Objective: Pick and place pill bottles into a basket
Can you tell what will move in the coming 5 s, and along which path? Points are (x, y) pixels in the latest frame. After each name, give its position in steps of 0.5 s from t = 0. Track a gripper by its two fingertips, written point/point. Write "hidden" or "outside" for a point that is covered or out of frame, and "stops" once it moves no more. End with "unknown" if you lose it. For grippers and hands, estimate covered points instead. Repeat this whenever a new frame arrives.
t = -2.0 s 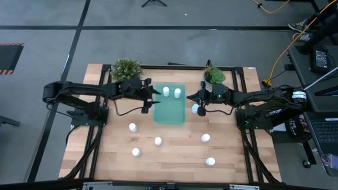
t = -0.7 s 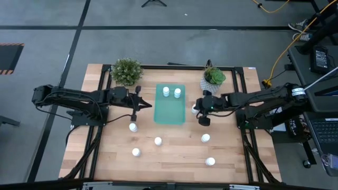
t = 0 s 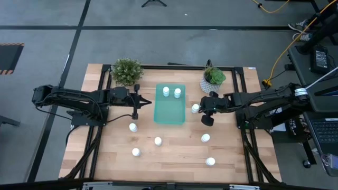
white pill bottle: (195, 109) (195, 109) (195, 109) (195, 109) (195, 109) (195, 109) (195, 109) (194, 108) (192, 104) (190, 100) (187, 98)
robot's right gripper: (200, 110)/(200, 109) (199, 113)/(202, 107) (198, 112)/(202, 104) (196, 112)/(199, 105) (196, 112)/(199, 105) (194, 113)/(198, 106) (192, 111)/(196, 104) (191, 110)/(195, 103) (192, 109)/(194, 105) (187, 105)/(189, 100) (184, 100)/(185, 95)

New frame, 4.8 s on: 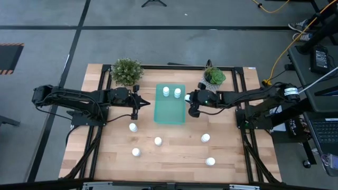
white pill bottle: (189, 98) (185, 99) (182, 99) (178, 99) (177, 99) (177, 100) (177, 100) (177, 101) (177, 101) hidden hidden
robot's right gripper: (185, 100)/(187, 95) (181, 101)/(182, 96) (179, 102)/(180, 97) (176, 102)/(176, 97) (174, 103)/(174, 98) (175, 102)/(175, 98) (175, 102)/(176, 98) (175, 103)/(175, 98) (175, 105)/(176, 97) (174, 103)/(175, 96) (172, 101)/(172, 96)

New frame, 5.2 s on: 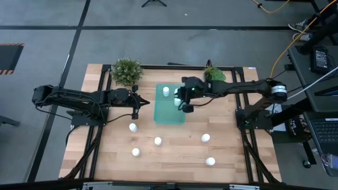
robot's left gripper: (150, 102)/(150, 103) (152, 107)/(150, 114) (151, 113)/(149, 121) (141, 118)/(139, 127) (130, 121)/(130, 129) (130, 120)/(131, 129) (132, 123)/(133, 131) (132, 122)/(134, 130) (134, 123)/(135, 131) stops
robot's right gripper: (175, 97)/(175, 96) (181, 100)/(181, 100) (179, 97)/(179, 97) (178, 98)/(178, 98) (178, 102)/(178, 102) (178, 106)/(178, 106) stops

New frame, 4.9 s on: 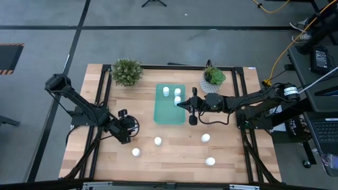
white pill bottle: (132, 126) (130, 125) (131, 124) (135, 118) (148, 111) (156, 105) (162, 99) (165, 98) stops
robot's left gripper: (134, 125)/(135, 130) (131, 125)/(131, 130) (132, 121)/(133, 126) (135, 113)/(135, 119) (148, 107)/(149, 112) (158, 96)/(159, 101) (164, 94)/(165, 99) (167, 95)/(167, 100) (166, 94)/(167, 100) (167, 92)/(167, 99) (158, 98)/(158, 100)
robot's right gripper: (177, 105)/(177, 105) (177, 105)/(177, 105) (177, 105)/(177, 105) (177, 105)/(177, 105) (177, 105)/(177, 105) (177, 105)/(177, 105) (176, 106)/(176, 106) (176, 107)/(176, 107) (176, 107)/(176, 107) (176, 107)/(176, 107) (176, 114)/(176, 114)

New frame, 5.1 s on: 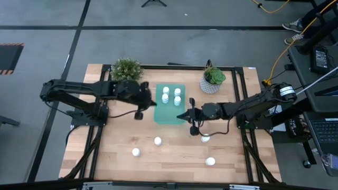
robot's left gripper: (157, 104)/(157, 105) (152, 125)/(152, 125) (148, 126)/(148, 126) stops
robot's right gripper: (177, 118)/(177, 118) (188, 127)/(188, 127) (201, 134)/(201, 133) (213, 138)/(213, 138) (214, 142)/(214, 142) (213, 142)/(213, 142) (211, 142)/(211, 140) (208, 142)/(211, 136) (206, 141)/(209, 135) (204, 140)/(207, 134) (202, 139)/(206, 133)

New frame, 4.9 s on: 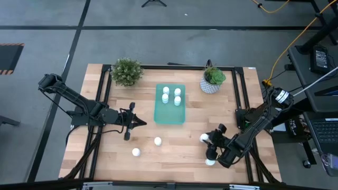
white pill bottle: (204, 138) (204, 137) (203, 137) (203, 136) (201, 130) (189, 124) (185, 115) (182, 107) (181, 107) stops
robot's left gripper: (147, 124)/(147, 124) (147, 124)/(147, 124) (147, 124)/(147, 124) (146, 124)/(146, 124) (146, 123)/(146, 123) (147, 123)/(147, 123) (147, 123)/(147, 124) (147, 119)/(147, 120) (148, 114)/(148, 114) (149, 109)/(149, 109) (151, 111)/(151, 112)
robot's right gripper: (203, 140)/(206, 134) (203, 139)/(206, 133) (203, 138)/(205, 134) (202, 137)/(204, 133) (201, 132)/(202, 127) (189, 127)/(190, 121) (183, 115)/(183, 109) (182, 110)/(182, 105) (180, 105)/(181, 100) (179, 109)/(180, 104) (177, 111)/(178, 106)

